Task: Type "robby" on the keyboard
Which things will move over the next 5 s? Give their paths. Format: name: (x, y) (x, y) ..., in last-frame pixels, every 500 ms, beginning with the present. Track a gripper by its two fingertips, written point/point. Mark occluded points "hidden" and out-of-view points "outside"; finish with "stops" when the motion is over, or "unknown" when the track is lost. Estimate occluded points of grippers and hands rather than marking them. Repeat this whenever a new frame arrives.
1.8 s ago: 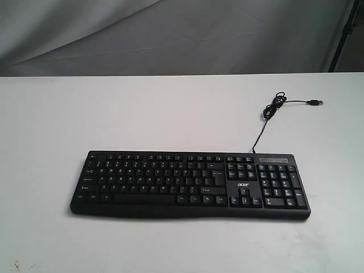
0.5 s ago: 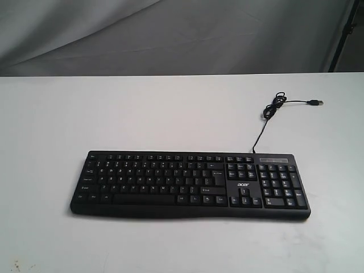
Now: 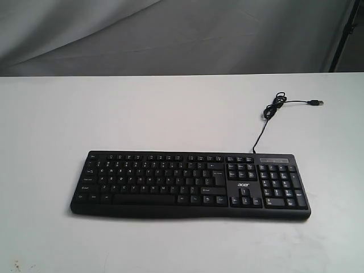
robot's right gripper: outside outside outside (253, 50)/(253, 50) (139, 121)/(139, 121) (129, 147)/(129, 147) (129, 153)/(129, 153) (120, 163)/(120, 163) (124, 162)/(124, 162) stops

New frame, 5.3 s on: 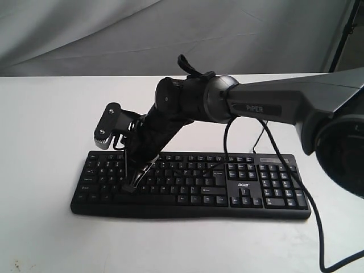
robot's right gripper: (125, 167)/(125, 167) (124, 168)/(124, 168) (124, 170)/(124, 170) (125, 161)/(125, 161) (156, 160)/(156, 160) (168, 157)/(168, 157) (171, 163)/(171, 163) (172, 168)/(172, 168) (173, 169)/(173, 169) (165, 163)/(165, 163) (138, 176)/(138, 176)

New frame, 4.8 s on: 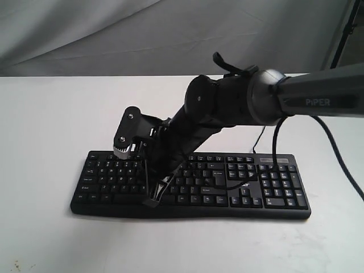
robot's right gripper: (142, 176)/(142, 176) (137, 182)/(137, 182) (138, 183)/(138, 183) (138, 185)/(138, 185) (138, 184)/(138, 184) (138, 184)/(138, 184) (135, 175)/(135, 175) (138, 183)/(138, 183) (138, 185)/(138, 185) (139, 187)/(139, 187) (135, 170)/(135, 170)

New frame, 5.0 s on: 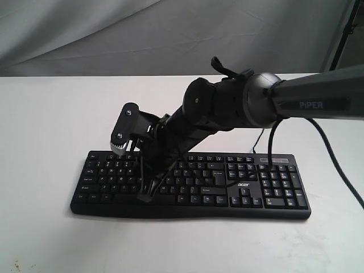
robot's right gripper: (135, 170)/(135, 170) (140, 162)/(140, 162) (145, 163)/(145, 163) (146, 169)/(146, 169) (143, 160)/(143, 160) (137, 111)/(137, 111) outside outside outside outside outside

